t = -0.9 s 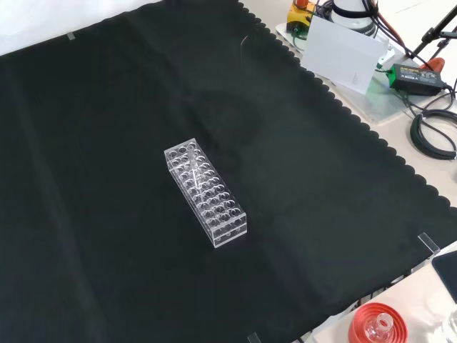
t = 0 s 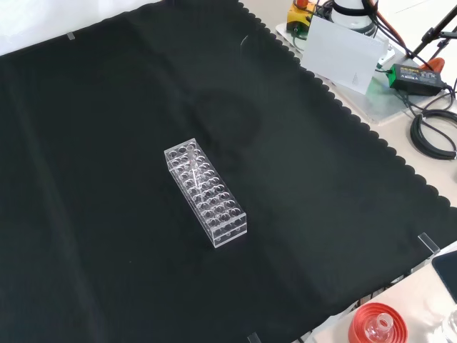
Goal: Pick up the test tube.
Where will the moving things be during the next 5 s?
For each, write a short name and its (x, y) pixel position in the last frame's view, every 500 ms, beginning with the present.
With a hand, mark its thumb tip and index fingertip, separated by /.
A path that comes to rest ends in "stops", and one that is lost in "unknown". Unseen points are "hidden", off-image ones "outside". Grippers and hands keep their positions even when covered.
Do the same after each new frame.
white five-fingered robot hand: outside outside outside outside outside outside (232, 26)/(181, 19) (234, 59)/(185, 60) (235, 88)/(189, 95) (234, 110)/(190, 119) (231, 128)/(189, 138)

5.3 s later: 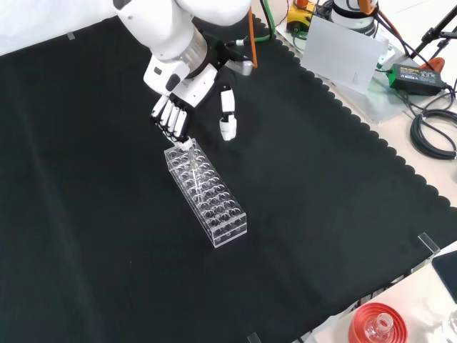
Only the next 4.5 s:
clear test tube: (195, 174) (195, 173) (195, 173) (195, 173) (196, 173) (197, 173) (198, 171) (197, 165) (197, 159) (200, 153)
white five-fingered robot hand: (228, 137)/(187, 147) (224, 145)/(187, 156) (218, 148)/(182, 157) (215, 150)/(182, 158) (215, 153)/(186, 159) (207, 156)/(191, 159) (203, 153)/(192, 156) (203, 148)/(192, 151) (204, 144)/(193, 146) (208, 137)/(196, 141)

